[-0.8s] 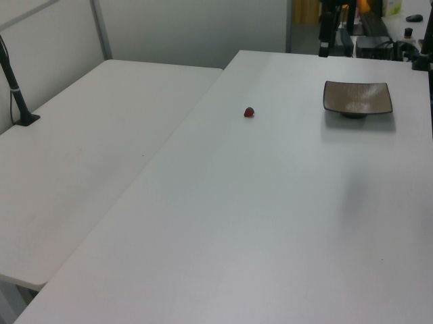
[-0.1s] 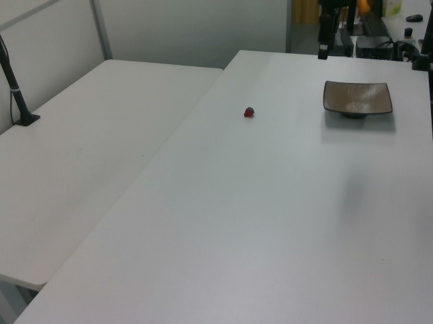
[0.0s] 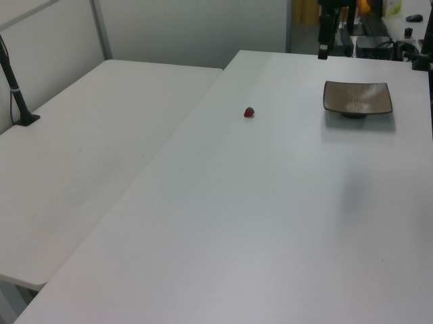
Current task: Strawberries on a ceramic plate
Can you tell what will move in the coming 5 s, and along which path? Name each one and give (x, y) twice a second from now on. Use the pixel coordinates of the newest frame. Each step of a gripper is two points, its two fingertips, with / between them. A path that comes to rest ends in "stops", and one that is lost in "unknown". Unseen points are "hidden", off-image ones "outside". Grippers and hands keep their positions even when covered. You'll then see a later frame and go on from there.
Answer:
gripper: (328, 49)/(322, 59) (328, 50)/(322, 60) (321, 58)/(315, 68) (299, 56)/(287, 65) (281, 58)/(266, 66) (273, 65)/(264, 77) (265, 76)/(257, 89) (259, 89)/(251, 103) (256, 97)/(249, 112) (253, 105)/(247, 118) (250, 109)/(248, 114)

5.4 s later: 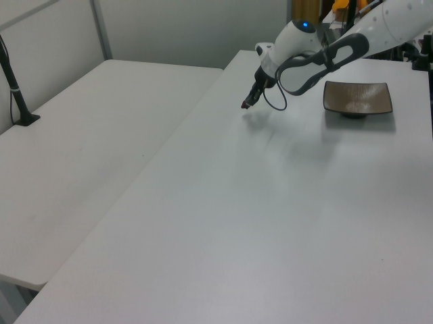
red strawberry: (246, 104) (263, 84) (290, 72) (323, 69) (348, 79) (351, 91) (354, 99) (357, 103) stops
gripper: (248, 102)/(246, 107) (263, 82)/(261, 87) (290, 70)/(289, 74) (324, 68)/(324, 71) (346, 75)/(350, 78) (350, 90)/(355, 93) (352, 97)/(357, 100) (353, 95)/(361, 100) (351, 70)/(365, 77) (354, 35)/(363, 37) (350, 30)/(353, 33)

